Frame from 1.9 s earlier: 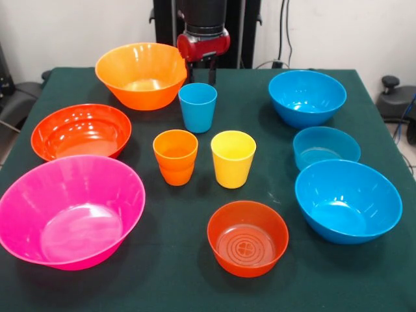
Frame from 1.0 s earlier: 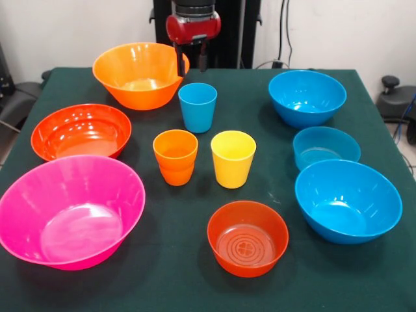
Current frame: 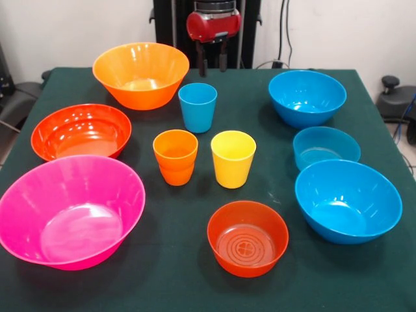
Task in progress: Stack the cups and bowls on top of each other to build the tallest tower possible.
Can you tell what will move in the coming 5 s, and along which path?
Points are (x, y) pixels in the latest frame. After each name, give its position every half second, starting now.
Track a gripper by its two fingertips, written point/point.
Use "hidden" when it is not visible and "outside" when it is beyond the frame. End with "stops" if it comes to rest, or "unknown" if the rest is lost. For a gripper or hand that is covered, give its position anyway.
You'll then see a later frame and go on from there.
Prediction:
blue cup: (198, 107) (198, 107) (198, 107) (198, 107) (197, 106) (196, 102) (195, 101) (196, 101) (188, 102) (183, 103) (188, 99)
gripper: (224, 70)/(210, 74) (228, 71)/(214, 75) (227, 76)/(213, 80) (221, 81)/(208, 85) (215, 83)/(201, 87) (210, 85)/(197, 89) (213, 86)/(200, 91) (212, 86)/(199, 91) (202, 89)/(202, 89) (198, 89)/(198, 89) (206, 86)/(206, 86)

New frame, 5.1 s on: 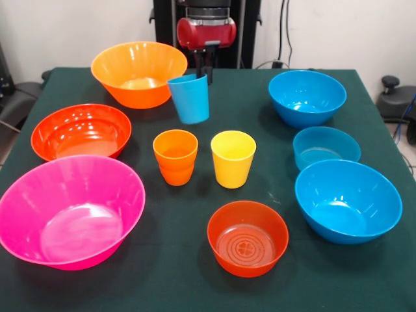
blue cup: (190, 98) (195, 88) (193, 77) (180, 60) (166, 46) (163, 46) (167, 54) (165, 52) (157, 45) (150, 55) (147, 67)
gripper: (207, 84)/(207, 84) (213, 74)/(213, 74) (214, 63)/(214, 63) (201, 47)/(201, 47) (184, 30)/(184, 30) (182, 30)/(182, 30) (184, 42)/(184, 42) (183, 40)/(183, 40) (174, 32)/(174, 32) (168, 39)/(168, 39) (161, 52)/(161, 52)

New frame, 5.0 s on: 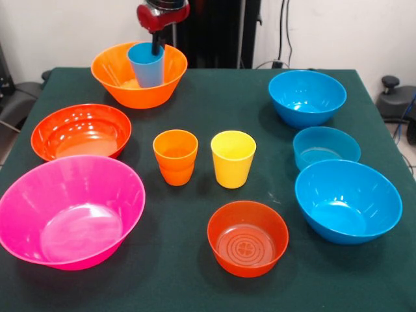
blue cup: (147, 67) (147, 66) (144, 71) (148, 77) (145, 76) (149, 78) (167, 81) (174, 82) (178, 83) (187, 85) (198, 86)
large orange bowl: (139, 74) (139, 74) (139, 74) (139, 74) (139, 74) (141, 75) (147, 78) (151, 79) (154, 80) (163, 82) (174, 84)
gripper: (161, 52)/(161, 52) (161, 52)/(161, 52) (157, 57)/(157, 57) (162, 64)/(162, 64) (158, 64)/(158, 64) (161, 67)/(161, 67) (186, 73)/(186, 73) (193, 74)/(193, 74) (194, 74)/(194, 74) (203, 76)/(203, 76) (215, 78)/(215, 78)

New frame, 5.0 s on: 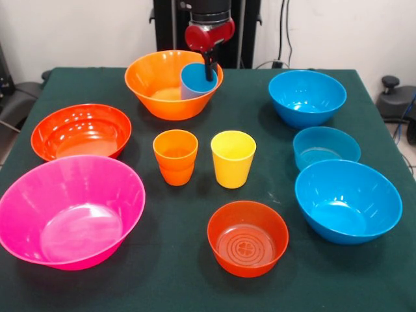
blue cup: (198, 86) (205, 87) (215, 87) (222, 86) (214, 86) (203, 86) (198, 85) (198, 87) (212, 91) stops
large orange bowl: (174, 84) (181, 86) (188, 89) (195, 93) stops
gripper: (215, 78)/(215, 78) (222, 78)/(222, 78) (233, 77)/(233, 77) (245, 76)/(245, 76) (238, 76)/(238, 76) (221, 77)/(221, 77) (216, 77)/(216, 77) (216, 78)/(216, 78) (231, 80)/(231, 80) (236, 81)/(236, 81) (233, 81)/(233, 81)

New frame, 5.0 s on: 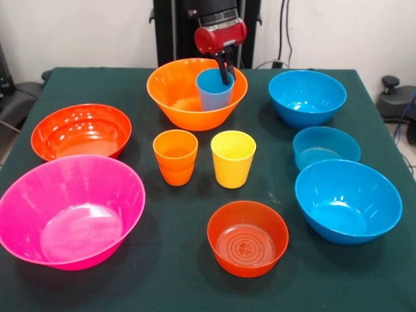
blue cup: (215, 92) (209, 91) (204, 91) (202, 90) (200, 91) stops
gripper: (233, 81)/(233, 81) (227, 80)/(227, 80) (223, 79)/(223, 79) (218, 80)/(218, 80) (226, 78)/(212, 83) (220, 80)/(205, 85) (214, 73)/(198, 78) (217, 68)/(200, 72) (218, 61)/(200, 66) (182, 50)/(160, 54) (144, 43)/(124, 48)

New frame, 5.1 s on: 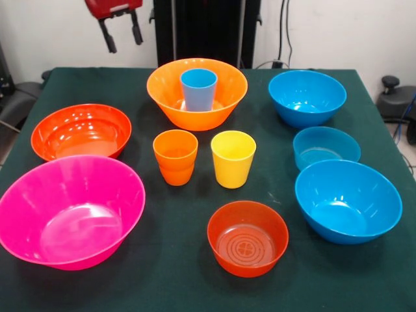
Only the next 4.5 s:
gripper: (139, 44)/(120, 51) (149, 55)/(133, 63) (162, 61)/(147, 69) (161, 66)/(146, 74) (147, 74)/(132, 82) (130, 84)/(116, 91) (112, 94)/(98, 100) (101, 102)/(88, 108) stops

